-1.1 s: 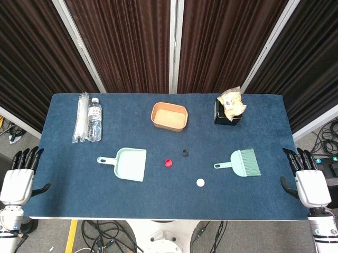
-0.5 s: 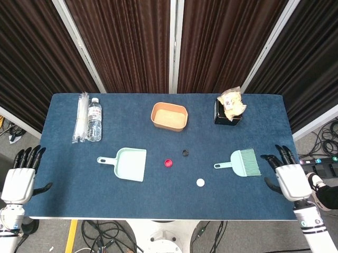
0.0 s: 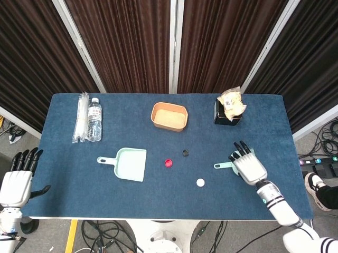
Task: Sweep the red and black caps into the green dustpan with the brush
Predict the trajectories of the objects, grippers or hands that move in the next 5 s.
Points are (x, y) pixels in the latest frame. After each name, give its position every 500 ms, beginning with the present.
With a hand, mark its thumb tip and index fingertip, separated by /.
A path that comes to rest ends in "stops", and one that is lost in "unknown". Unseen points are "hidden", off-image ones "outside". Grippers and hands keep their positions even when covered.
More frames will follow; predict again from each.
green dustpan: (127, 164) (127, 164) (127, 164) (127, 164) (127, 164) (127, 164) (127, 164) (127, 164) (127, 163) (132, 164) (139, 166)
green hand brush: (242, 163) (242, 163) (242, 163) (242, 164) (241, 156) (244, 144) (245, 145) (243, 147) (240, 149) (210, 154) (187, 162)
left robot hand: (50, 186)/(42, 150) (52, 186)/(45, 150) (54, 185)/(47, 149) (56, 182)/(51, 146) (71, 175)/(71, 143) (97, 169)/(104, 145) (107, 167)/(113, 151) (108, 165)/(113, 152) (108, 165)/(114, 152) (112, 168)/(119, 152) (119, 169)/(126, 153)
right robot hand: (236, 173)/(229, 157) (226, 168)/(221, 156) (224, 167)/(219, 157) (224, 167)/(218, 157) (227, 160)/(221, 149) (233, 149)/(228, 137) (235, 149)/(231, 137) (234, 151)/(230, 139) (231, 152)/(227, 140) (203, 158)/(197, 147) (180, 166)/(172, 155)

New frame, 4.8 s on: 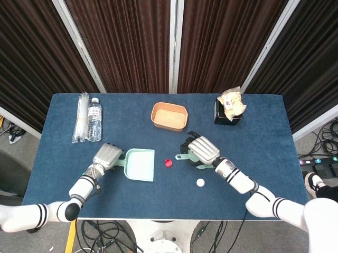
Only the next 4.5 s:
green dustpan: (136, 164) (142, 167) (145, 169) (147, 170) (150, 171) (157, 172) (163, 174) stops
green hand brush: (196, 157) (176, 167) (168, 171) (208, 178) (190, 179) (175, 173) (166, 170) (182, 163) (205, 167) (220, 169)
red cap: (168, 163) hidden hidden (164, 173) (166, 174) hidden hidden (166, 174) stops
white cap: (200, 182) (200, 182) hidden (200, 182) hidden hidden hidden (165, 184) stops
left robot hand: (116, 168)/(124, 152) (122, 170)/(130, 155) (126, 170)/(134, 157) (128, 170)/(136, 157) (130, 171)/(139, 157) (137, 172)/(146, 159) (142, 174)/(151, 159) (141, 172)/(151, 156) (130, 160)/(138, 141) (124, 152)/(130, 131)
right robot hand: (189, 161)/(182, 150) (169, 171)/(162, 161) (161, 175)/(155, 166) (199, 180)/(196, 170) (182, 181)/(179, 171) (166, 176)/(164, 166) (157, 172)/(156, 163) (173, 165)/(172, 155) (200, 166)/(193, 153) (216, 167)/(205, 151)

